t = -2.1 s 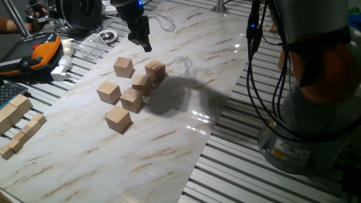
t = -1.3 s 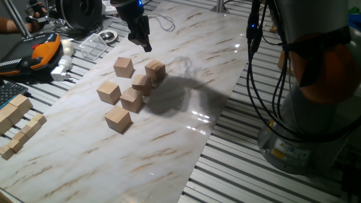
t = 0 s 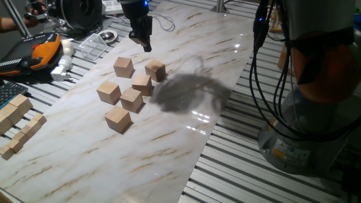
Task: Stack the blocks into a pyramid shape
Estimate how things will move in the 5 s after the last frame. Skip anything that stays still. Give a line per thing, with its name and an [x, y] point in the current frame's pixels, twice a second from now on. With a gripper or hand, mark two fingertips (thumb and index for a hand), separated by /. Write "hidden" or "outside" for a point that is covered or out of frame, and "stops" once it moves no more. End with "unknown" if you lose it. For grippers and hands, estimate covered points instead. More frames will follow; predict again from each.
human hand: [36, 12]/[43, 7] [27, 5]/[35, 1] outside outside outside outside outside [25, 3]/[33, 1] [28, 6]/[35, 2] stops
gripper: [148, 50]/[148, 50] [148, 50]/[148, 50] [148, 50]/[148, 50] [148, 50]/[148, 49] [148, 52]/[151, 47] [145, 52]/[151, 43] [147, 56]/[153, 48] [148, 61]/[155, 51] [148, 66]/[156, 55] [149, 67]/[157, 57] [149, 68]/[157, 58]

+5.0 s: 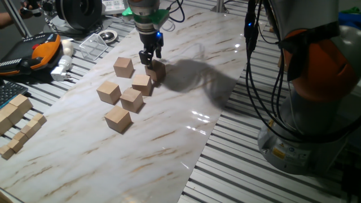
wooden cube: [155, 70] [155, 70] [155, 70] [155, 70] [153, 68] [149, 61] [146, 63] [145, 65] [145, 63] [147, 63] [148, 65]
gripper: [149, 68]/[158, 58] [150, 69]/[158, 60] [149, 71]/[158, 61] [150, 72]/[159, 62] [149, 69]/[156, 60] [145, 62]/[152, 54] [141, 63]/[149, 54] [139, 67]/[147, 58] [140, 65]/[148, 57] [143, 62]/[150, 54] [145, 66]/[151, 58]

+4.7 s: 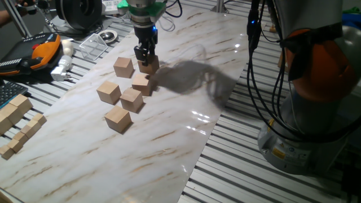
wooden cube: [148, 64] [148, 66] [148, 67] [147, 69] [147, 71] [146, 73] [146, 75] [145, 77] stops
gripper: [144, 64]/[151, 56] [145, 67]/[151, 59] [144, 68]/[151, 60] [144, 69]/[151, 61] [143, 72]/[150, 63] [141, 75]/[149, 67] [141, 76]/[149, 68] stops

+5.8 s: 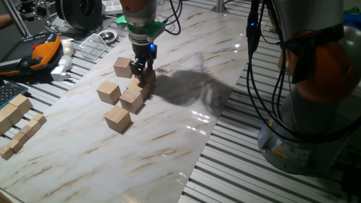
human hand: [28, 9]/[36, 4] [28, 9]/[36, 4] [28, 9]/[36, 4] [27, 7]/[35, 3] [26, 6]/[33, 2] [26, 7]/[34, 3] [26, 8]/[34, 3] [26, 6]/[34, 2] [24, 1]/[32, 1] outside outside
gripper: [140, 78]/[149, 70] [140, 78]/[149, 70] [139, 78]/[149, 69] [138, 76]/[149, 67] [135, 76]/[147, 67] [134, 82]/[148, 72] [137, 86]/[151, 76] [138, 86]/[151, 76] [139, 86]/[150, 76] [129, 87]/[142, 77] [113, 94]/[128, 84]

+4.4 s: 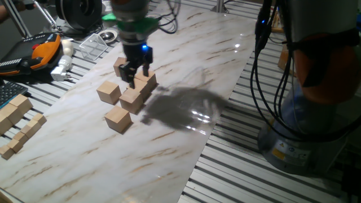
gripper: [133, 86]/[145, 76] [116, 92]/[130, 81] [108, 103]/[123, 92] [110, 109]/[124, 98] [110, 109]/[124, 98] [110, 109]/[124, 98] [111, 109]/[124, 97] [110, 112]/[124, 100] [111, 118]/[125, 106] stops

